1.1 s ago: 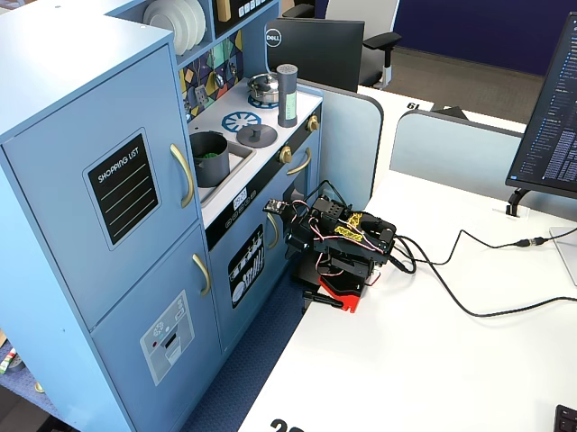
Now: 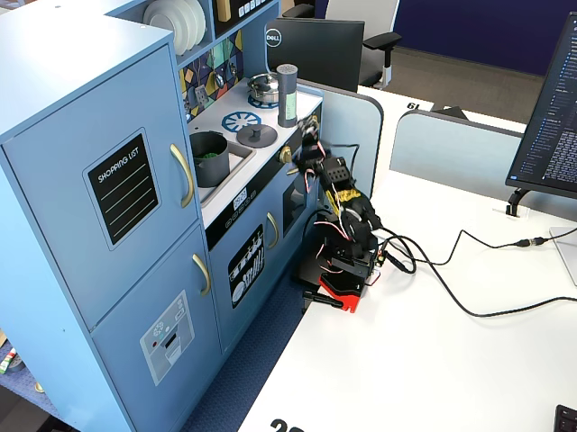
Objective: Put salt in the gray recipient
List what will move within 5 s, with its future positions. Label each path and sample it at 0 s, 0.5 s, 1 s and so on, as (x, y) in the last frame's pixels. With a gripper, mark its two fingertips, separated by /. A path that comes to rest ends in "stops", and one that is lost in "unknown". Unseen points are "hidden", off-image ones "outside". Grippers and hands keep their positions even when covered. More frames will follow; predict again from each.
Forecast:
gray salt shaker: (288, 95) (287, 95) (286, 94) (285, 94) (263, 85) (228, 100) (206, 112) (200, 121) (198, 129) stops
black robot gripper: (288, 174)/(296, 171) (276, 144)/(294, 145) (264, 114)/(293, 119) (252, 85)/(291, 93) (251, 77)/(270, 85) (217, 84)/(229, 102) (196, 94)/(199, 114) (190, 102)/(193, 123) (187, 110)/(190, 130) stops

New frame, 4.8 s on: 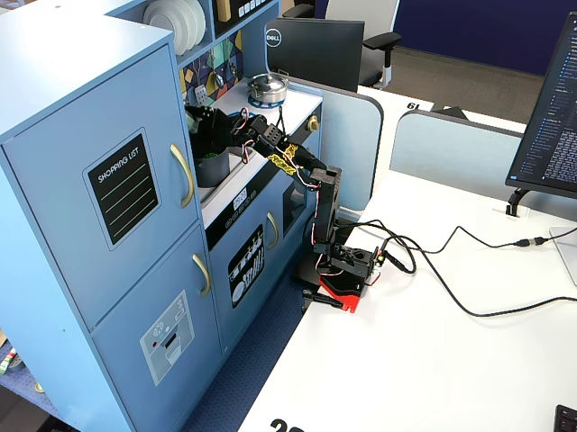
gray salt shaker: (197, 126) (198, 127) (197, 119) (244, 71) (298, 85) (287, 94) stops
black robot gripper: (186, 107)/(190, 128) (186, 107)/(191, 129) (183, 96)/(189, 120) (235, 57)/(251, 75) (284, 83)/(305, 86) (272, 91)/(294, 95) (273, 92)/(294, 96) (274, 113)/(293, 117) (277, 164)/(288, 168) (279, 215)/(284, 219) (286, 256)/(288, 257)

